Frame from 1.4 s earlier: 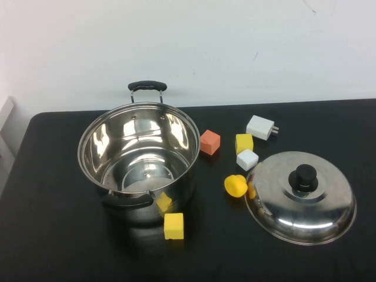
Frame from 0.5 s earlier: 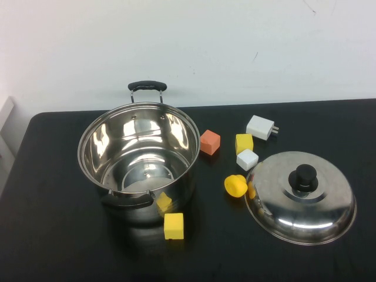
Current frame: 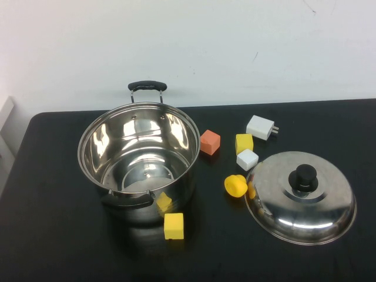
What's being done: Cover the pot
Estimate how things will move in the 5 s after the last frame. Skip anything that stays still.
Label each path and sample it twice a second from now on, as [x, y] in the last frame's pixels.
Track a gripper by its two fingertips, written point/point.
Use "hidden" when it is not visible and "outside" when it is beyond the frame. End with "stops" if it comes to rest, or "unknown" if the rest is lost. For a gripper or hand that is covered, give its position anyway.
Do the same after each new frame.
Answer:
steel lid with black knob: [301, 197] [301, 197] [301, 197] [301, 197] [301, 197] [301, 197] [301, 197] [301, 197] [303, 198] [251, 169] [164, 119]
robot's right gripper: outside outside outside outside outside outside [325, 146]/[355, 139] [297, 170]/[322, 160] [294, 178]/[311, 171] [294, 137]/[309, 130] [163, 74]/[177, 59]

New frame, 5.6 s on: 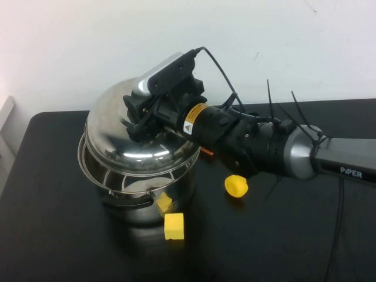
steel lid with black knob: [145, 126] [136, 142] [140, 145] stops
robot's right gripper: [129, 97]/[145, 86] [117, 112]/[132, 101] [119, 117]/[134, 107] [119, 119]/[133, 108] [119, 118]/[135, 109] [113, 72]/[137, 57] [201, 38]/[201, 38] [348, 142]/[348, 142] outside outside outside

